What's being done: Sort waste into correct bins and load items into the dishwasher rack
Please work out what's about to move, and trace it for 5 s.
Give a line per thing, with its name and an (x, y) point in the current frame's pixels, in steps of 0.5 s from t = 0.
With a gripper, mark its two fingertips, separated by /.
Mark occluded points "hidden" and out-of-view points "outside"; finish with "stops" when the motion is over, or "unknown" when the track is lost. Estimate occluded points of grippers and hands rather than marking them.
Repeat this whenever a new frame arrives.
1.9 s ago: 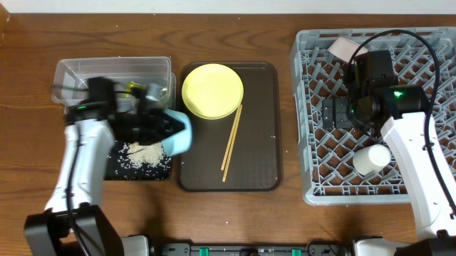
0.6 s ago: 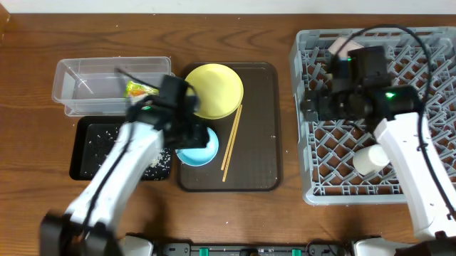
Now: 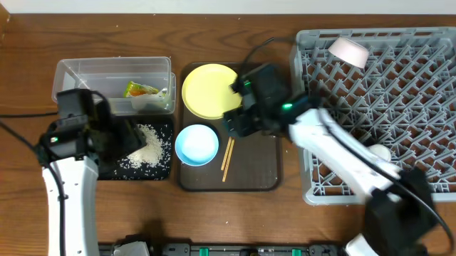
light blue bowl: (197, 145) (202, 143) (240, 113) (282, 80) hidden hidden (331, 70) (320, 82) hidden (317, 92) (317, 92)
robot's right gripper: (221, 128)/(245, 119) (220, 144)/(225, 143) (255, 102)/(255, 102) (351, 52)/(351, 52) (368, 41)/(368, 41) (355, 53)/(355, 53) (336, 69)/(342, 64) (316, 85)/(334, 77) (280, 79)/(301, 72) (232, 93)/(247, 87) (237, 96)/(246, 95)

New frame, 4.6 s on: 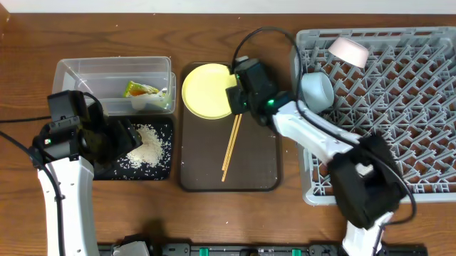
yellow plate: (212, 91) (215, 93) (217, 95) (235, 83) (296, 78) (357, 73) (370, 85) (361, 90) stops
robot's right gripper: (229, 95)/(244, 90) (239, 97)/(246, 96) (243, 93)/(243, 93) (268, 67)/(268, 67) (354, 39)/(354, 39) (394, 45)/(394, 45) (402, 56)/(402, 56) (374, 65)/(375, 64) (352, 79)/(369, 74) (286, 95)/(303, 90) (232, 135)/(246, 131)

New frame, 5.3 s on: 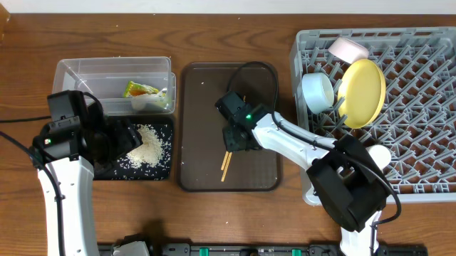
wooden chopstick: (233, 143) (250, 148) (262, 137) (300, 134) (344, 139) (342, 148) (333, 153) stops
wooden chopstick: (232, 132) (232, 132) (232, 132) (232, 132) (232, 132) (232, 132) (232, 132) (232, 132) (234, 132) (241, 133) (262, 131)
robot's right gripper: (232, 143)/(246, 140) (251, 146)/(254, 146) (255, 142)/(255, 142) (306, 132)/(306, 132) (347, 136)/(347, 136) (340, 141)/(343, 141) (334, 136)/(347, 135) (279, 106)/(292, 102) (233, 129)/(248, 126) (240, 138)/(241, 138) (262, 135)/(262, 135)

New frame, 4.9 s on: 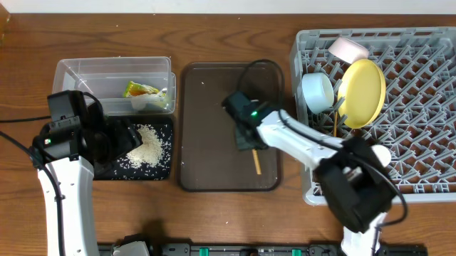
wooden chopstick: (333, 153) (333, 153) (333, 153) (331, 141) (330, 137) stops
wooden chopstick: (251, 134) (308, 117) (335, 120) (337, 144) (338, 151) stops
robot's left gripper: (115, 150)/(140, 135) (115, 150)/(140, 135) (115, 150)/(140, 135) (115, 150)/(140, 135) (116, 151)/(140, 136) (144, 142)/(171, 138) (143, 160)/(171, 157) (134, 160)/(164, 160) stops
robot's right gripper: (255, 139)/(255, 139) (312, 119)/(312, 119) (342, 125)/(342, 125) (333, 132)/(336, 132) (332, 130)/(339, 129) (340, 117)/(360, 118) (325, 136)/(361, 139) (341, 151)/(381, 154) (342, 156)/(382, 159) (340, 168)/(380, 172) (345, 158)/(387, 160)

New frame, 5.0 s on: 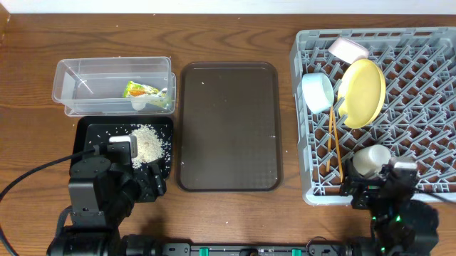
robot's left gripper: (134, 161)/(164, 160) (134, 161)/(164, 160) (134, 161)/(164, 160) (134, 161)/(164, 160) (134, 161)/(164, 160) (125, 157)/(156, 156) (124, 139)/(154, 139) (130, 146)/(158, 144) stops
robot's right gripper: (345, 158)/(387, 160) (336, 144)/(375, 144) stops

